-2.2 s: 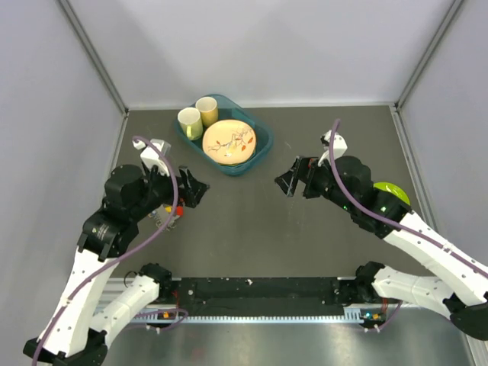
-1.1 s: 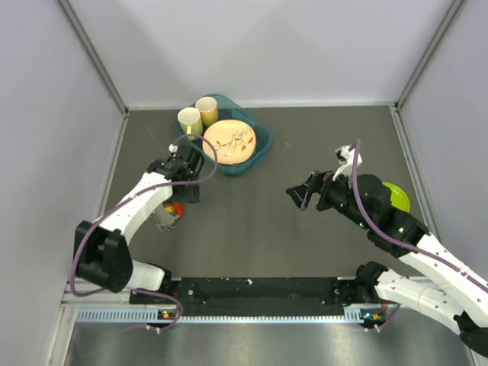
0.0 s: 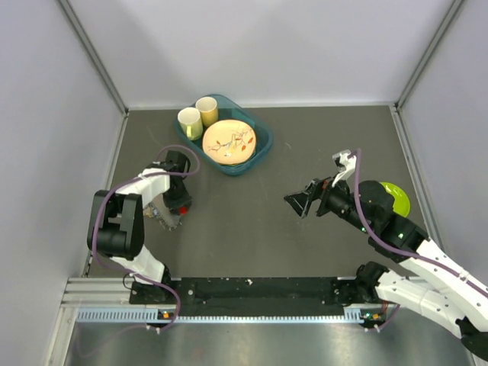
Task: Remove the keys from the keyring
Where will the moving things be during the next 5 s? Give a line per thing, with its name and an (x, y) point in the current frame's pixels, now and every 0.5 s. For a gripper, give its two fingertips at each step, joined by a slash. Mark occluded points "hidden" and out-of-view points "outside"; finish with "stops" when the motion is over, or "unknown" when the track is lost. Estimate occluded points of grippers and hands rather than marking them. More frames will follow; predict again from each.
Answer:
metal key holder with red handle and keys: (169, 213) (171, 215) (180, 208) (199, 211) (210, 216) (220, 225) (220, 225) (220, 225) (221, 225) (227, 226) (252, 227)
robot's left gripper: (179, 213)/(185, 210) (183, 213)/(187, 211) (194, 206)/(198, 204) (207, 208)/(210, 207) (211, 204)/(211, 204) (205, 205)/(205, 205) (205, 221)/(217, 219) (222, 219)/(234, 220) (225, 221)/(238, 223) (233, 222)/(236, 223) (240, 221)/(240, 221)
robot's right gripper: (285, 196)/(306, 187) (283, 197)/(304, 189) (268, 190)/(289, 188) (242, 183)/(260, 188) (220, 187)/(234, 197) (222, 200)/(238, 209) (243, 210)/(260, 211) (283, 204)/(299, 205) (293, 204)/(310, 205) (294, 204)/(312, 205) (289, 205)/(307, 210)

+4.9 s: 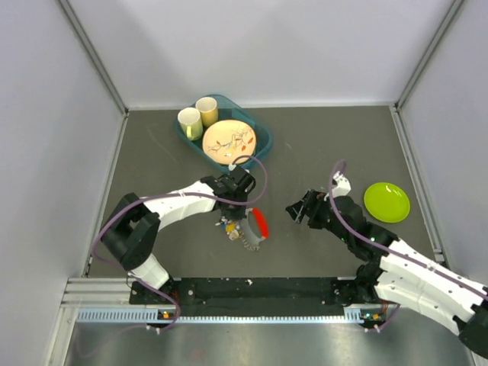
robot's left gripper: (240, 220)/(240, 220) (228, 215)/(237, 216) (236, 200)/(246, 203) (241, 203)/(250, 207) (240, 204)/(248, 208) (244, 209)/(248, 210) (245, 209)/(248, 211) (248, 211)/(248, 211) (239, 207)/(246, 210) (233, 213)/(243, 209) (238, 213)/(244, 208)
robot's right gripper: (288, 207)/(306, 210) (279, 209)/(294, 213) (277, 211)/(292, 213) (278, 212)/(292, 213) (278, 212)/(293, 212) (279, 212)/(293, 212) (277, 218)/(293, 217) (265, 219)/(279, 215) (272, 216)/(287, 211) (281, 217)/(297, 212) (287, 218)/(304, 213)

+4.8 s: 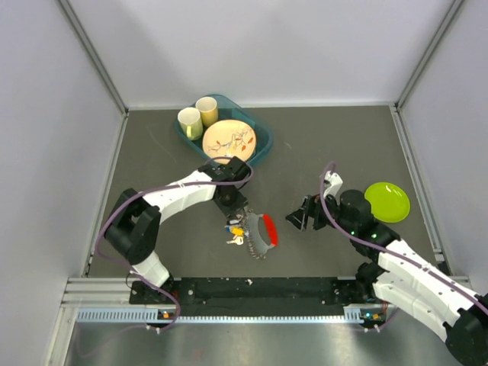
metal key holder with red handle and keys: (258, 233) (258, 233) (259, 234) (252, 238) (251, 238) (251, 237) (250, 235) (250, 233) (260, 201) (269, 210) (272, 222)
robot's left gripper: (237, 217)/(243, 212) (239, 215)/(245, 210) (241, 218)/(245, 215) (245, 218)/(245, 218) (244, 215)/(244, 215) (242, 214)/(242, 214) (243, 211)/(243, 211) (242, 212)/(242, 212) (220, 180)/(236, 176) (228, 181)/(240, 195) (246, 206)/(250, 222)
robot's right gripper: (286, 216)/(303, 210) (289, 219)/(305, 214) (289, 220)/(306, 214) (290, 221)/(306, 215) (283, 228)/(298, 224) (270, 228)/(284, 225) (256, 222)/(265, 218) (258, 226)/(258, 226) (263, 188)/(263, 187) (270, 201)/(270, 200) (267, 216)/(267, 216)

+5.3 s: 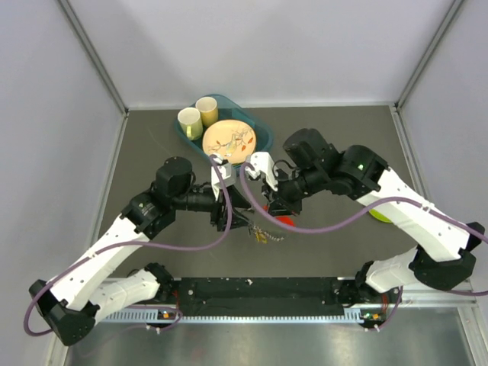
metal key holder with red handle and keys: (271, 223) (271, 223) (271, 201) (267, 169) (261, 160) (260, 158) (257, 156) (254, 156) stops
robot's left gripper: (251, 207)/(253, 223) (258, 220)/(258, 220) (261, 197)/(261, 198) (249, 163)/(250, 163) (243, 159)/(243, 159) (242, 158)/(242, 158) (241, 157)/(241, 157) (236, 156)/(237, 157) stops
robot's right gripper: (267, 215)/(267, 214) (265, 216)/(265, 216) (275, 202)/(285, 184) (283, 205)/(296, 188) (261, 194)/(271, 178) (257, 188)/(265, 175) (254, 180)/(256, 176) (261, 180)/(262, 179) (261, 184)/(261, 183) (250, 187)/(254, 182) (251, 182)/(254, 178)

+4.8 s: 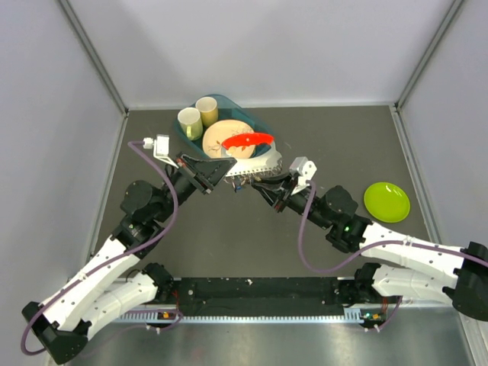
metal key holder with red handle and keys: (251, 158) (250, 158) (247, 158) (242, 159) (240, 172) (267, 187) (264, 198) (264, 206) (256, 198) (261, 203) (262, 203)
robot's left gripper: (234, 158)/(234, 158) (234, 158)/(234, 158) (233, 159)/(233, 159) (229, 160)/(229, 160) (223, 173)/(224, 173) (208, 183)/(216, 184) (238, 187)/(244, 194) (252, 194)/(254, 201) (253, 199)/(254, 206) (260, 195)/(261, 201) (261, 194)/(263, 199)
robot's right gripper: (252, 182)/(253, 180) (250, 182)/(252, 179) (249, 184)/(252, 179) (253, 184)/(253, 184) (259, 188)/(260, 188) (264, 183)/(264, 183) (265, 188)/(266, 188) (265, 190)/(265, 190) stops

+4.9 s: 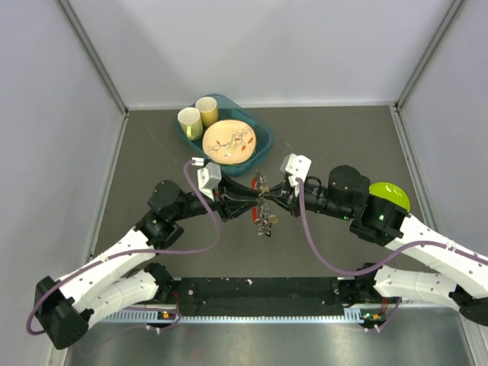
metal key holder with red handle and keys: (262, 204) (262, 202) (263, 201) (265, 203) (264, 197) (263, 195) (263, 192) (264, 192) (264, 190) (267, 182) (268, 195)
robot's right gripper: (264, 193)/(264, 193) (264, 193)/(264, 193) (265, 193)/(266, 193) (266, 194)/(266, 194) (266, 195)/(266, 194) (268, 193)/(268, 193) (268, 194)/(268, 194) (262, 192)/(262, 191) (261, 190)/(261, 190) (271, 180)/(272, 180) (273, 185)/(273, 185)

